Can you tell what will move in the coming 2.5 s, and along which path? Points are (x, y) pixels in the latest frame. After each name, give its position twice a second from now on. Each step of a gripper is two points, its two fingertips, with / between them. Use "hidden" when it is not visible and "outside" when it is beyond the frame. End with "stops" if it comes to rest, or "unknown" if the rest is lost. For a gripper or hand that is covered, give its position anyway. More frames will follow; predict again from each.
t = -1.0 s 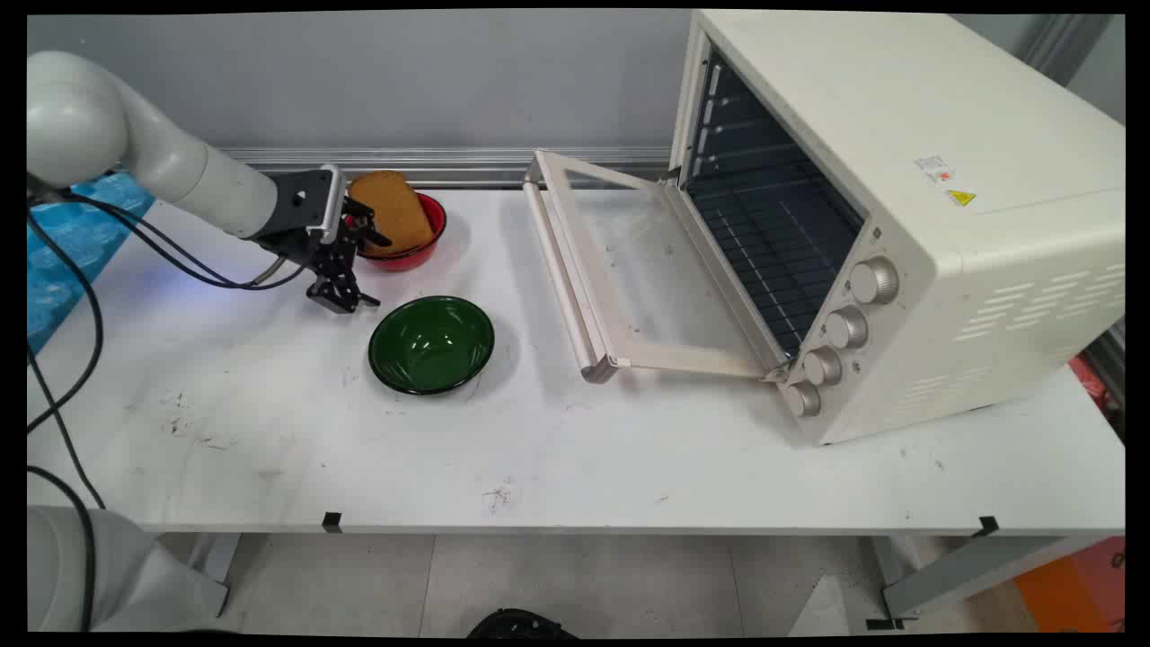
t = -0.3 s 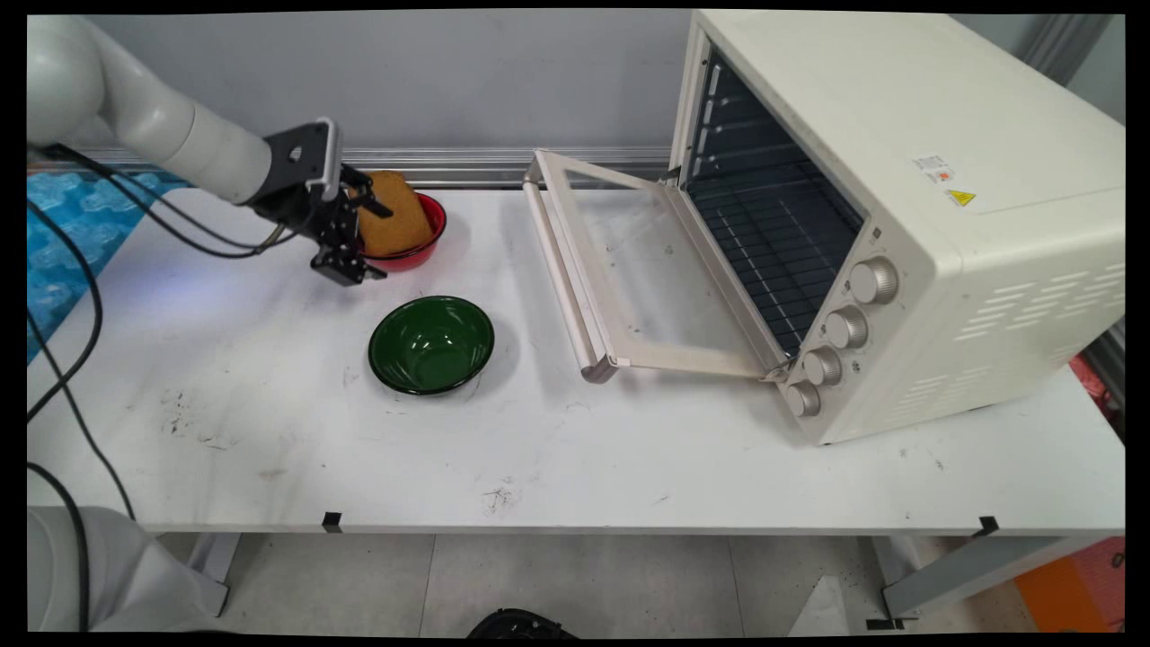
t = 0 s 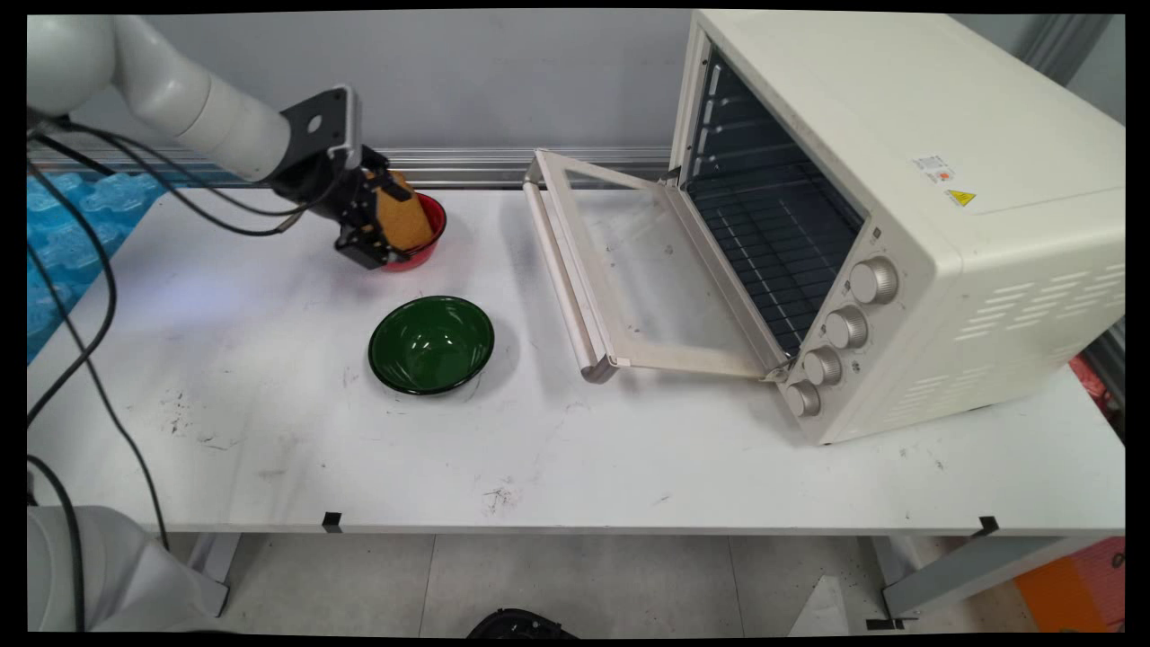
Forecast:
black robot gripper: (408, 196)/(408, 257) (455, 205)/(462, 260) (496, 235)/(506, 273) (532, 269)/(536, 284) (559, 278)/(561, 285) (585, 263)/(587, 270)

